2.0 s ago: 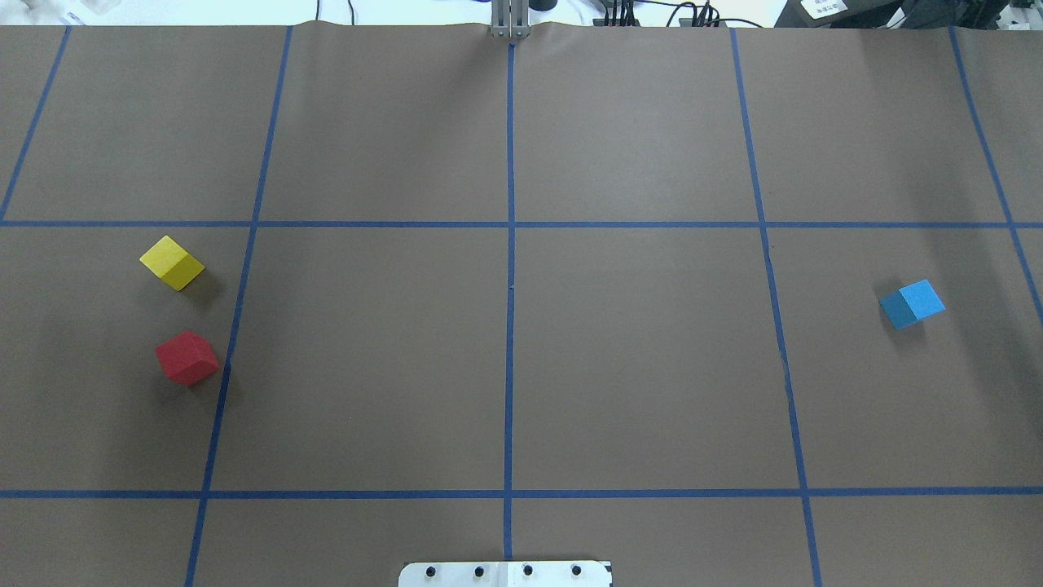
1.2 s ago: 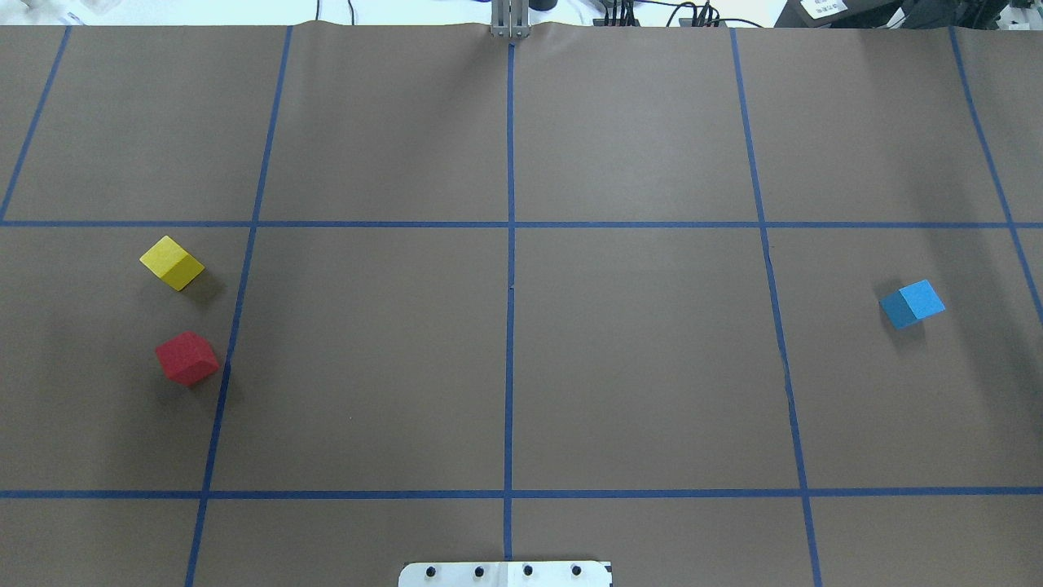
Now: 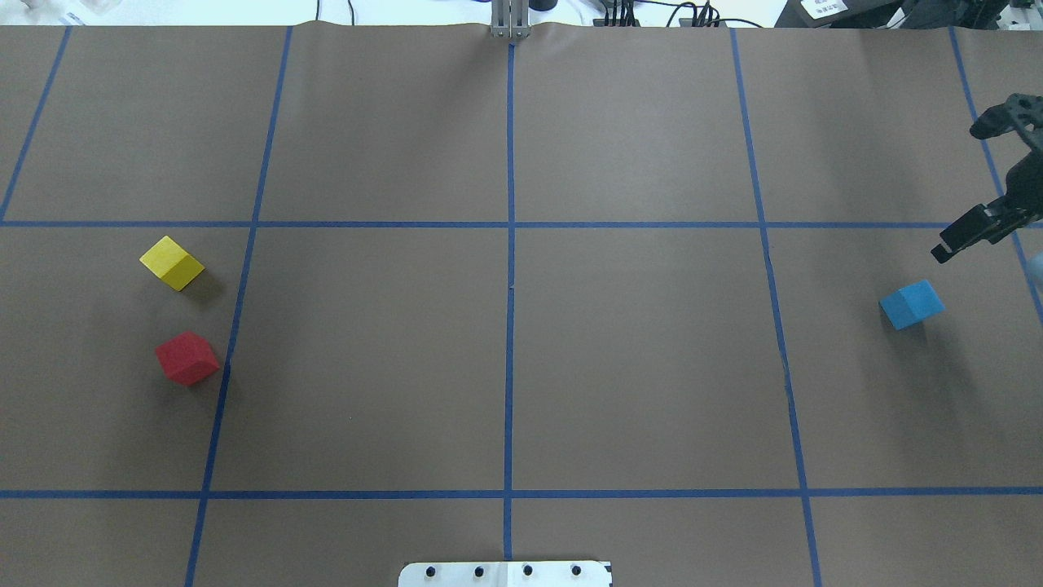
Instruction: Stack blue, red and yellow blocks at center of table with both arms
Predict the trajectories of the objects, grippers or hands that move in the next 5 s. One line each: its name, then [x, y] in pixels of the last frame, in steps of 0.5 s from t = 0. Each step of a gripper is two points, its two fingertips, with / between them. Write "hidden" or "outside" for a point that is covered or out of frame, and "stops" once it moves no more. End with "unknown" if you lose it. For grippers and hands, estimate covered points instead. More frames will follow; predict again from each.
blue block: [911, 303] [911, 303] [911, 303] [916, 304] [901, 269] [790, 196] [651, 183] [526, 225] [512, 236] stops
robot's right gripper: [953, 249]/[1002, 231] [922, 285]/[971, 264] [915, 308]/[963, 288] [913, 319]/[955, 302] [907, 302]/[933, 291] [804, 204]/[835, 198] [600, 185]/[635, 183] [513, 240]/[546, 237] [494, 251]/[526, 247] [498, 255]/[530, 251] [489, 245]/[543, 241]

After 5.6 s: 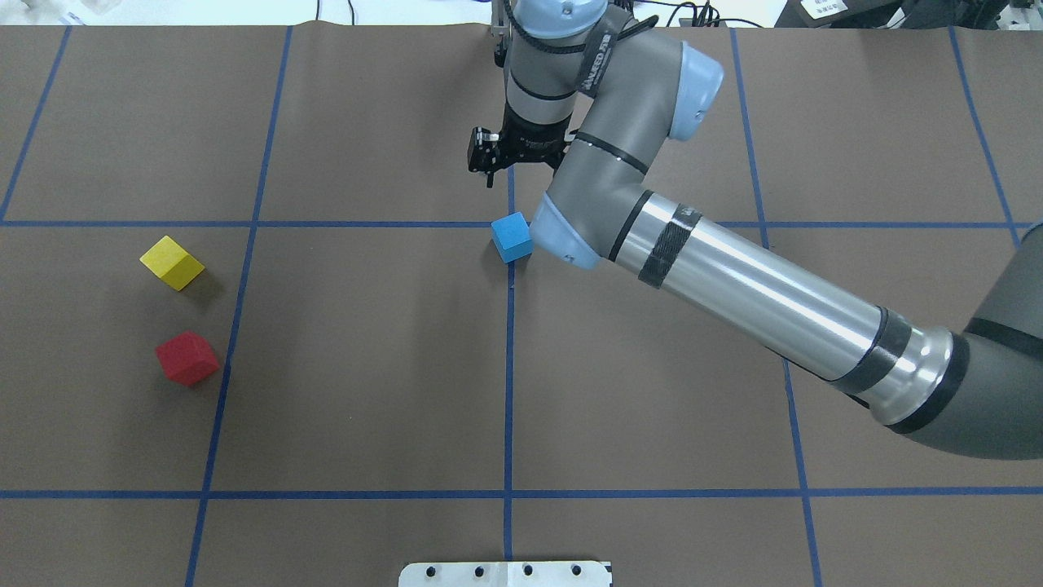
red block: [187, 359] [187, 359] [187, 359] [187, 359] [187, 359] [187, 359] [191, 357] [276, 324] [383, 282] [486, 242] [510, 222]
robot's left gripper: outside outside/[67, 160] [79, 279]/[145, 249] [140, 334]/[203, 305] [149, 357]/[211, 330] [154, 364]/[216, 339] [172, 363]/[212, 346] [196, 352]/[234, 340] [331, 290]/[371, 285] [468, 238]/[505, 234] [493, 221]/[528, 217]
robot's right gripper: [520, 157]/[582, 157] [615, 108]/[675, 109] [636, 110]/[696, 110] [642, 114]/[701, 114] [643, 115]/[703, 115] [646, 118]/[705, 118] [649, 120]/[708, 120] [650, 121]/[709, 121] [652, 123]/[711, 123] [656, 123]/[715, 123] [703, 116]/[762, 112]

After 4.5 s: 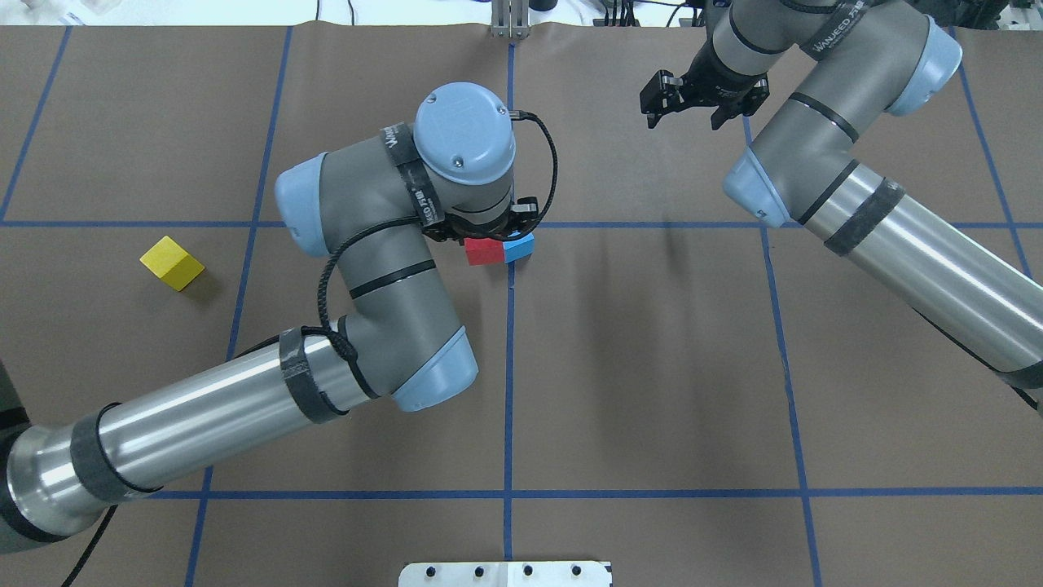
red block: [484, 243] [508, 223] [513, 205] [512, 206] [510, 215] stops
robot's left gripper: [464, 240]/[500, 236] [493, 223]/[528, 218] [496, 205]/[530, 198] [494, 212]/[527, 202] [493, 217]/[525, 207] [495, 217]/[527, 206] [496, 219]/[528, 207] [494, 220]/[527, 209] [484, 219]/[541, 200] [436, 182]/[501, 165] [217, 185]/[289, 174]
robot's right gripper: [655, 123]/[714, 123] [698, 117]/[756, 114] [763, 108]/[819, 102] [777, 106]/[833, 99] stops

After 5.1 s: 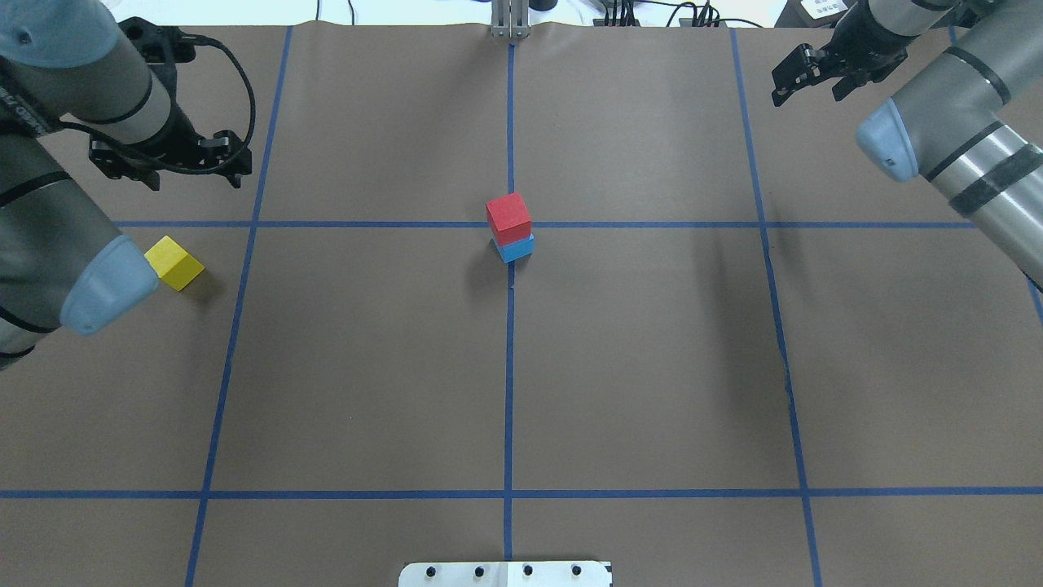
yellow block: [171, 263] [171, 263] [171, 263] [171, 263] [171, 263] [171, 263] [172, 263] [181, 265] [200, 247] [287, 193] [410, 162]
robot's left gripper: [172, 185]/[245, 182] [136, 197]/[198, 220] [145, 220]/[195, 249] [143, 233]/[191, 261] [147, 241]/[194, 267] [153, 244]/[199, 270] [159, 249]/[201, 273] [174, 266]/[202, 282] [195, 239]/[223, 251] [280, 181]/[317, 183] [403, 172]/[442, 162]

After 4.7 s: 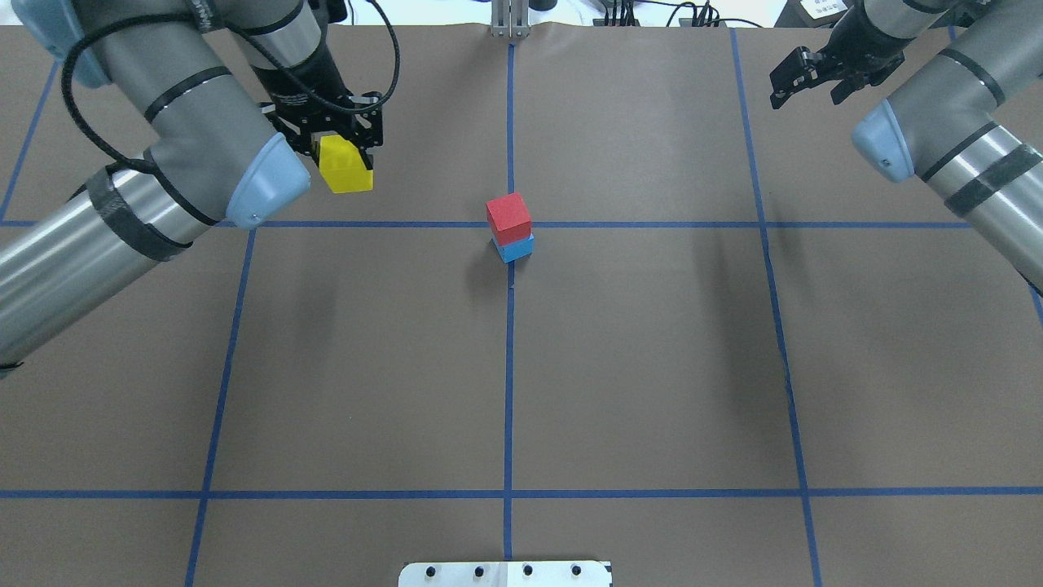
yellow block: [344, 165] [470, 159] [504, 173] [510, 193] stops
robot's left gripper: [334, 170]/[373, 167] [453, 171]/[492, 159] [492, 185]/[529, 173] [494, 207]/[529, 196] [496, 214]/[530, 203] [495, 213]/[529, 202] [494, 211]/[528, 200] [494, 208]/[528, 198] [484, 205]/[540, 188] [478, 188]/[540, 168] [346, 167]/[419, 154]
robot's right gripper: [779, 102]/[836, 96] [777, 100]/[834, 94] [778, 101]/[835, 95] [779, 102]/[836, 96] [780, 103]/[836, 97] [781, 103]/[837, 97] [781, 104]/[838, 98] [783, 105]/[840, 99] [784, 107]/[841, 100] [789, 100]/[846, 95] [848, 98]/[905, 94]

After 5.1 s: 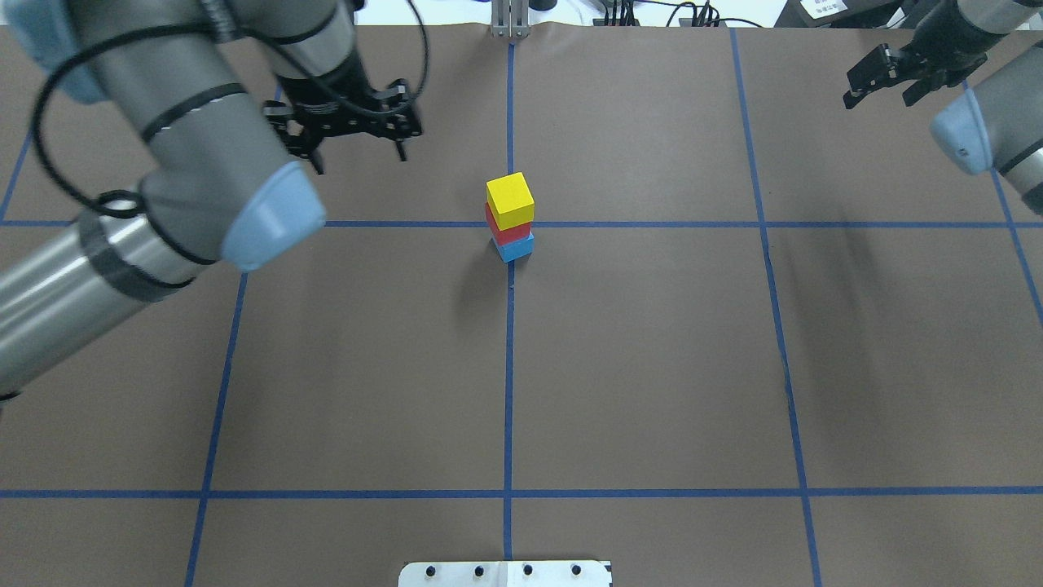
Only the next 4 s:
robot's left gripper: [266, 164]/[342, 155] outside/[48, 141] outside outside outside outside stops
robot's right gripper: [875, 104]/[932, 99] [1022, 139]/outside outside outside outside outside outside stops

